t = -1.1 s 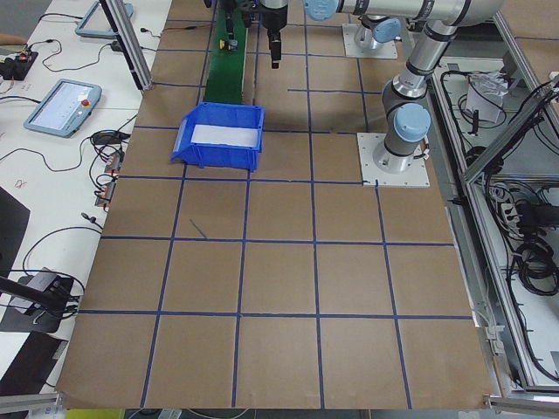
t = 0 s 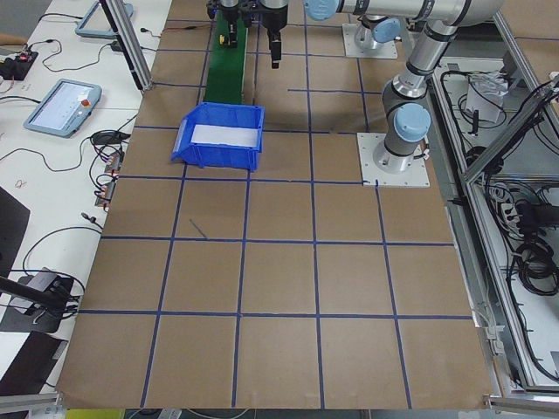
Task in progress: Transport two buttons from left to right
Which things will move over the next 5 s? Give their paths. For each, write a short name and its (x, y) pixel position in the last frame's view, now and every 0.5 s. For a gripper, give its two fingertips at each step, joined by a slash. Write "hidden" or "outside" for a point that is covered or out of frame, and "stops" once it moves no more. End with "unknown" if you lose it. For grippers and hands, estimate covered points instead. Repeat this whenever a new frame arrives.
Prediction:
robot's right gripper: (235, 46)/(235, 40) (238, 2)/outside outside outside outside outside outside outside outside outside outside

